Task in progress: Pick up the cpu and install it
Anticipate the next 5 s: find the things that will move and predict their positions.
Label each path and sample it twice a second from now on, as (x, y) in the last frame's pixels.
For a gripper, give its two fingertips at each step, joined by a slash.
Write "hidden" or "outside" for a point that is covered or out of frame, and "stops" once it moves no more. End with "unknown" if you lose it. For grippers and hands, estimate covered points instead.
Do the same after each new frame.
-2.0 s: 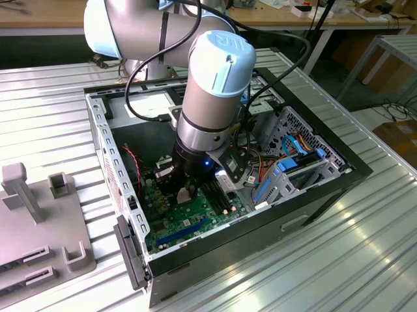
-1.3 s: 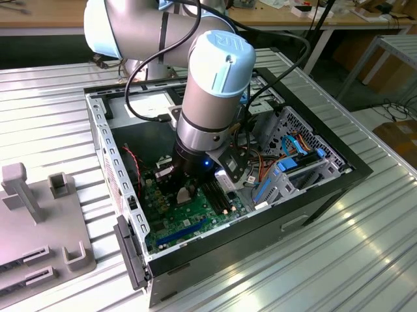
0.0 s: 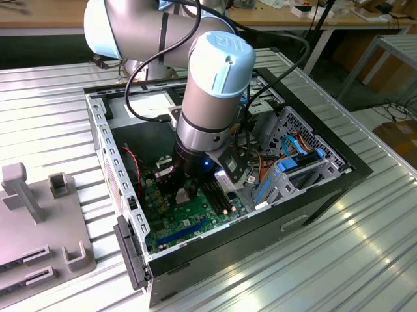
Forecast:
gripper: (189, 194)/(173, 199) (191, 193)/(172, 199) (192, 193)/(172, 199) (192, 193)/(173, 199) (192, 193)/(173, 199) (192, 192)/(173, 198) (193, 191)/(173, 197) (193, 190)/(174, 195) (185, 191)/(182, 192) stops

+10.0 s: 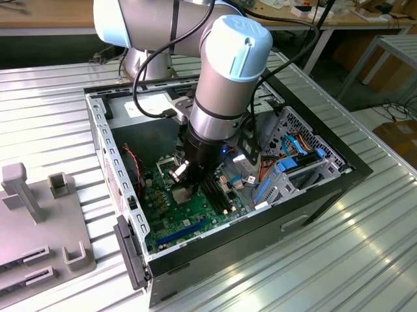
gripper: (191, 190)/(191, 190) (191, 190)/(190, 190) (191, 187)/(191, 187) (190, 181)/(190, 181) (189, 177)/(189, 178) (191, 175)/(190, 175) (193, 172)/(192, 172) stops

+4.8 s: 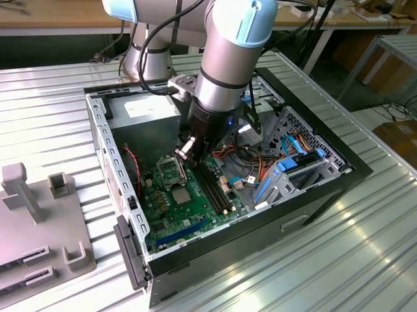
gripper: (193, 169)/(193, 169) (194, 169)/(194, 169) (195, 166)/(195, 167) (194, 162)/(194, 162) (192, 155)/(192, 156) (190, 152)/(190, 152) (190, 153)/(190, 154) stops

